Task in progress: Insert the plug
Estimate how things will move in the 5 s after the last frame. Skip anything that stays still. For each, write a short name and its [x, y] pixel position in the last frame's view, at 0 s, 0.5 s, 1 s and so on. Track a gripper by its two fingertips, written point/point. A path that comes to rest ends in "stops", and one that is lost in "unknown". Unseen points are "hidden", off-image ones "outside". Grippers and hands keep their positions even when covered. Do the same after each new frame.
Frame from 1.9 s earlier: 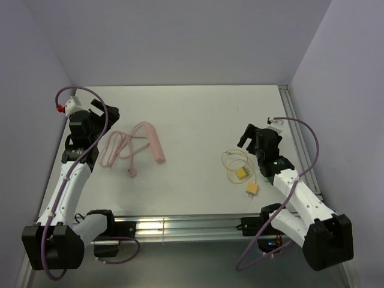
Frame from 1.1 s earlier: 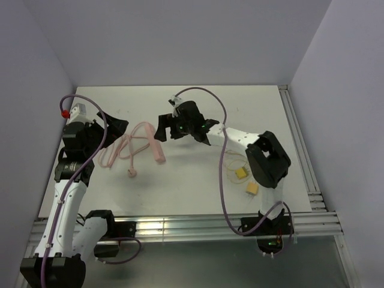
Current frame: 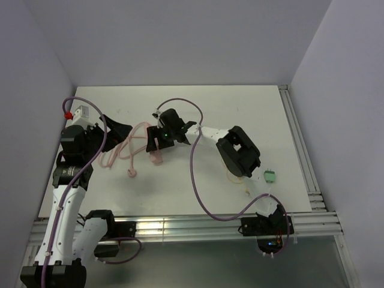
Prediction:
pink power strip: [154, 144] [160, 144] [167, 144] [173, 145] [173, 148] stops
robot's left gripper: [116, 136]/[130, 127] [116, 137]/[130, 128] [116, 139]/[130, 130] [132, 141]/[140, 133] [145, 138]/[151, 132] [144, 141]/[151, 134] [143, 140]/[152, 134] [158, 141]/[167, 138] [161, 142]/[170, 140] stops
robot's right gripper: [146, 151]/[158, 149] [148, 150]/[156, 149] [154, 133]/[163, 130] [171, 152]/[179, 148] [171, 155]/[180, 152] [167, 154]/[180, 148] [185, 137]/[201, 135] [240, 166]/[251, 172] [248, 179]/[258, 186] [249, 184]/[259, 191] [249, 187]/[260, 193]

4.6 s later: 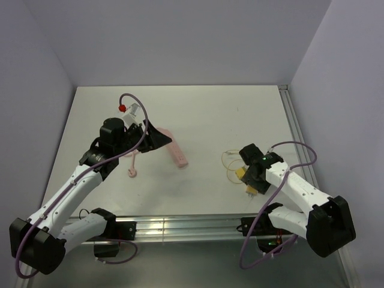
orange charger with yellow cable: [252, 188] [249, 184] [247, 179] [234, 171] [211, 160] [200, 156] [196, 156] [193, 157] [187, 169] [187, 176] [184, 175]
robot's left gripper: [162, 141]/[171, 139] [161, 141]/[170, 139] [162, 141]/[171, 139] [174, 146]/[182, 147] [188, 160]/[197, 166] [194, 158]/[205, 164] [196, 156]/[201, 158] [190, 157]/[194, 159] [187, 169]/[189, 173] [187, 174]/[188, 178] [185, 173]/[185, 177]
robot's right gripper: [249, 185]/[259, 192] [250, 187]/[260, 192] [249, 183]/[257, 188] [228, 163]/[236, 168] [207, 154]/[213, 160] [199, 151]/[204, 159] [196, 153]/[201, 161] [195, 147]/[208, 156] [195, 173]/[200, 167] [197, 178]/[200, 173] [193, 177]/[197, 169]

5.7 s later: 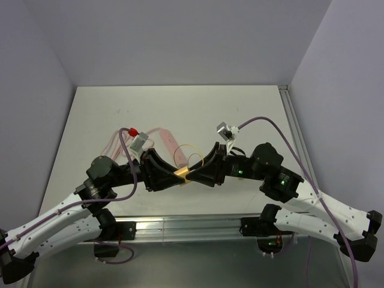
orange charger with yellow cable: [182, 175] [187, 157] [202, 132] [195, 134] [188, 139] [181, 147] [178, 154] [187, 145] hidden [186, 134] [178, 153]
robot's left gripper: [185, 175]/[185, 178] [167, 157]/[178, 160] [160, 150]/[167, 148] [169, 138]/[171, 137] [169, 139]/[169, 139] [168, 143]/[168, 143] [167, 145]/[167, 145] stops
robot's right gripper: [186, 174]/[187, 170] [189, 155]/[193, 153] [205, 129]/[211, 128] [195, 131]/[201, 130] [188, 136]/[193, 135] [184, 147]/[188, 145] [175, 150]/[180, 149] [187, 135]/[192, 133] [196, 89]/[202, 88] [185, 122]/[190, 120] [175, 151]/[180, 149]

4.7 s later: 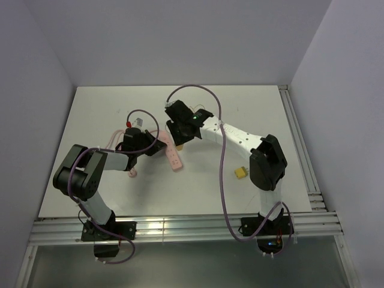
orange charger with yellow cable: [179, 145] [178, 160] [176, 159] hidden hidden hidden hidden hidden hidden hidden [176, 159]
robot's left gripper: [166, 145]/[166, 145] [166, 146]/[166, 146] [166, 146]/[166, 146] [167, 148]/[167, 148] [167, 149]/[167, 149] [167, 149]/[167, 149] [167, 149]/[167, 149] [167, 149]/[167, 149] [167, 150]/[167, 150] [165, 152]/[168, 149] [149, 154]/[158, 149]
robot's right gripper: [177, 142]/[182, 140] [175, 157]/[181, 155] [174, 156]/[179, 154] [172, 157]/[178, 155] [172, 159]/[177, 157] [172, 159]/[178, 157] [171, 160]/[177, 158] [171, 160]/[177, 158] [170, 161]/[177, 158] [171, 162]/[185, 155] [207, 157]/[223, 156]

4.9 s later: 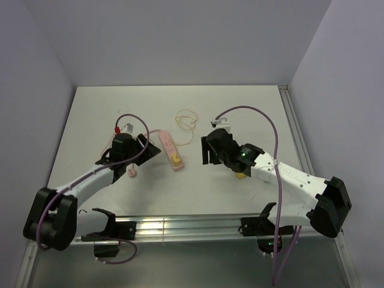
yellow plug adapter: [241, 173] [241, 173] [240, 173] [239, 173] [238, 172] [204, 158] [191, 174] [189, 187] [184, 188] [182, 188] [179, 188]
robot's left gripper: [151, 156]/[160, 150] [144, 151]/[153, 147] [147, 153]/[155, 149] [145, 152]/[154, 148] [145, 152]/[153, 148] [155, 144]/[163, 149] [167, 154]/[166, 178] [180, 159]/[178, 187] [185, 172]/[179, 196] [184, 180]/[178, 196] [182, 181]/[179, 192]
robot's right gripper: [204, 156]/[219, 154] [229, 164]/[248, 170] [235, 165]/[249, 176] [235, 167]/[248, 177] [236, 169]/[243, 175] [200, 155]/[206, 157] [191, 173]/[191, 175] [189, 188]/[188, 187] [184, 188]/[183, 188] [180, 188]/[179, 189] [179, 187]/[178, 188]

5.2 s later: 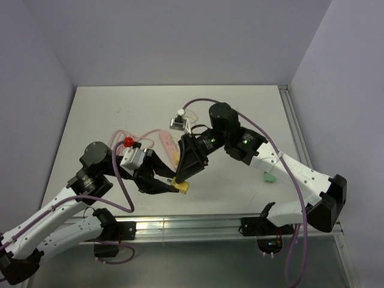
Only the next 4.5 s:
yellow plug adapter: [180, 185] [178, 165] [173, 146] [175, 147] [176, 149] [175, 148] [175, 147] [174, 138] [162, 123] [165, 134]
robot's left gripper: [182, 178]/[179, 189] [177, 160]/[179, 166] [171, 142]/[172, 145] [175, 145]/[175, 148] [176, 145]/[176, 149] [175, 145]/[176, 149] [174, 144]/[175, 147] [151, 137]/[162, 138] [140, 148]/[154, 140] [141, 162]/[152, 153]
robot's right gripper: [176, 180]/[174, 180] [186, 163]/[193, 154] [186, 163]/[189, 154] [180, 156]/[181, 148] [178, 153]/[178, 147] [177, 151]/[177, 147] [176, 150]/[176, 146] [177, 143]/[180, 141] [160, 122]/[165, 120] [164, 135]/[168, 133]

